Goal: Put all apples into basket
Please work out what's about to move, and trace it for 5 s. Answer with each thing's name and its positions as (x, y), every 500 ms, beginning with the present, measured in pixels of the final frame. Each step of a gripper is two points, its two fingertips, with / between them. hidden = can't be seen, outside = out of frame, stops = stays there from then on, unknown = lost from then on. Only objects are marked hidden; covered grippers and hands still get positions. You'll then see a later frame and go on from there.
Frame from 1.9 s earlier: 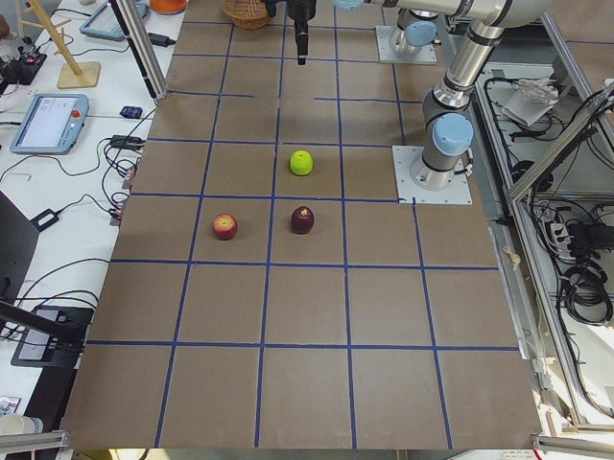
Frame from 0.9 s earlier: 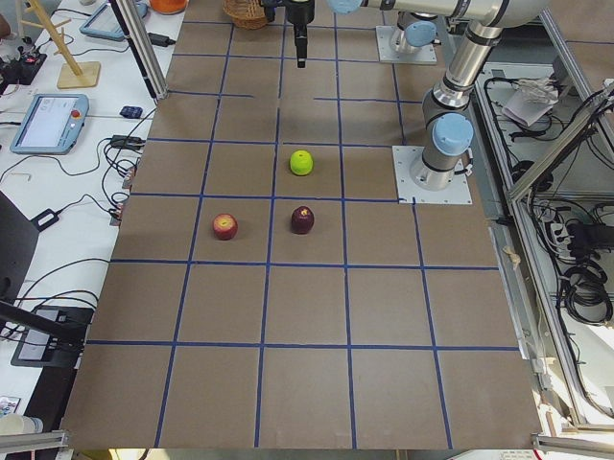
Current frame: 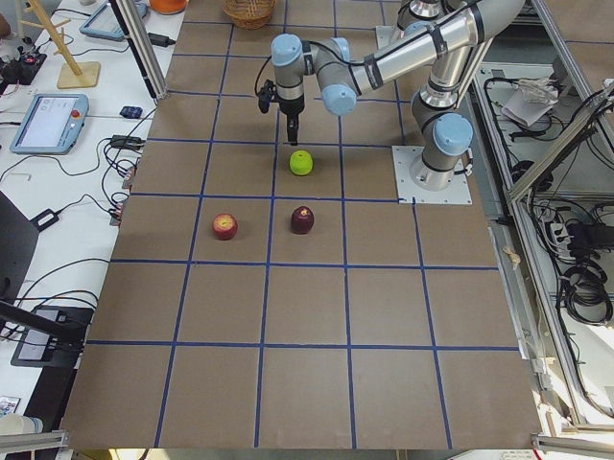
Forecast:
green apple: (301, 163) (301, 163) (296, 148) (288, 123) (280, 97) stops
robot's left gripper: (295, 147)/(296, 127) (305, 170)/(305, 151) (303, 173)/(302, 154) (292, 143)/(287, 128) (285, 100)/(278, 86) (283, 99)/(277, 85) (278, 86)/(272, 69) (277, 110)/(279, 92) (279, 171)/(286, 149) (289, 217)/(298, 195) (300, 229)/(307, 208)
robot's right gripper: outside outside outside outside outside outside outside (284, 26)/(287, 13) (278, 65)/(283, 52) (278, 85)/(283, 72) (278, 93)/(283, 80)

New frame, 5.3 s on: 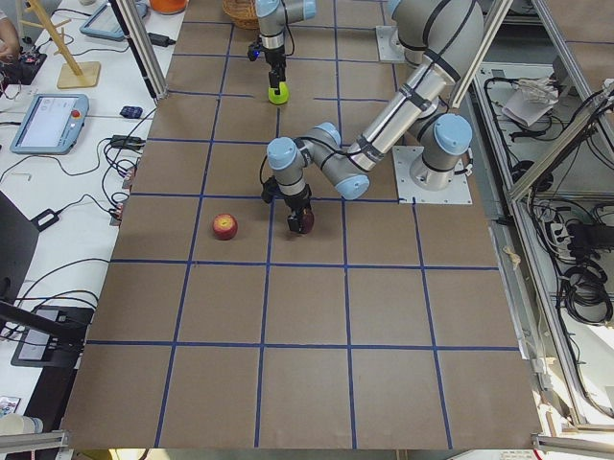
green apple: (278, 93) (278, 93) (269, 58) (259, 24) hidden hidden hidden hidden hidden hidden hidden
dark red apple: (302, 219) (301, 216) (285, 167) (270, 116) (276, 100) (279, 91) stops
robot's left gripper: (301, 232)/(309, 210) (301, 228)/(307, 210) (281, 186)/(283, 168) (273, 124)/(269, 109) (276, 98)/(273, 85) (283, 100)/(279, 84) (277, 96)/(271, 79) (245, 113)/(241, 92) (228, 175)/(233, 151) (224, 229)/(233, 205) (223, 240)/(232, 217)
robot's right gripper: (279, 96)/(284, 83) (278, 101)/(283, 90) (271, 84)/(277, 74) (256, 27)/(263, 17) outside outside outside outside outside (265, 42)/(267, 29) (265, 79)/(269, 66)

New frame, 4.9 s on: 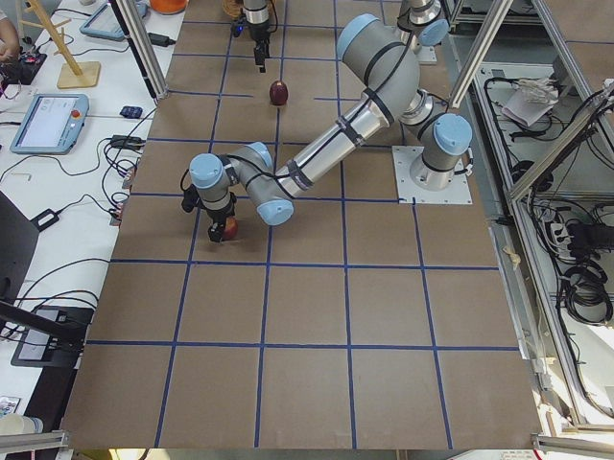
dark red apple: (278, 93) (278, 93) (278, 93) (277, 86) (265, 40) (255, 1) hidden hidden hidden hidden hidden
red-yellow apple: (224, 226) (243, 197) (262, 167) (279, 138) (285, 111) (290, 89) (287, 94) stops
robot's left gripper: (223, 239)/(232, 216) (222, 236)/(231, 215) (245, 201)/(250, 182) (283, 148)/(283, 130) (294, 115)/(291, 100) (293, 98)/(290, 84) (289, 102)/(287, 86) (278, 94)/(276, 77) (290, 89)/(291, 70) (295, 76)/(296, 57) (296, 74)/(294, 54)
robot's right gripper: (264, 72)/(268, 59) (270, 91)/(274, 77) (275, 100)/(278, 86) (276, 99)/(279, 87) (260, 54)/(266, 43) (252, 2)/outside outside (250, 1)/outside (253, 5)/outside outside (257, 29)/(258, 17)

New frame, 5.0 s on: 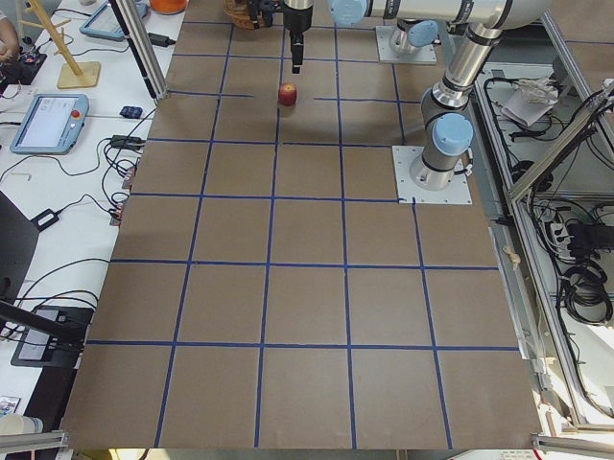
red-yellow apple: (287, 94) (287, 94) (287, 94) (287, 94) (287, 94) (273, 60) (259, 25) (250, 6) stops
robot's right gripper: (257, 29)/(258, 17) (269, 68)/(271, 55) (279, 94)/(283, 80) (283, 98)/(287, 84) (284, 100)/(287, 87) (266, 69)/(271, 59) (250, 14)/(254, 4) (249, 4)/outside (250, 10)/(251, 1) (250, 3)/outside outside

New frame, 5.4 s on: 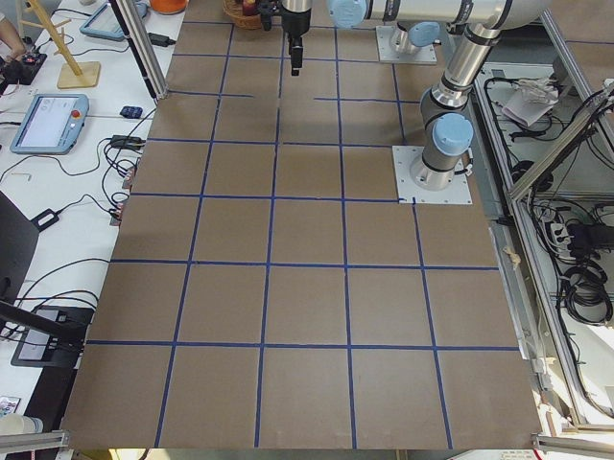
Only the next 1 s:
robot's right gripper: (293, 2)/outside outside outside

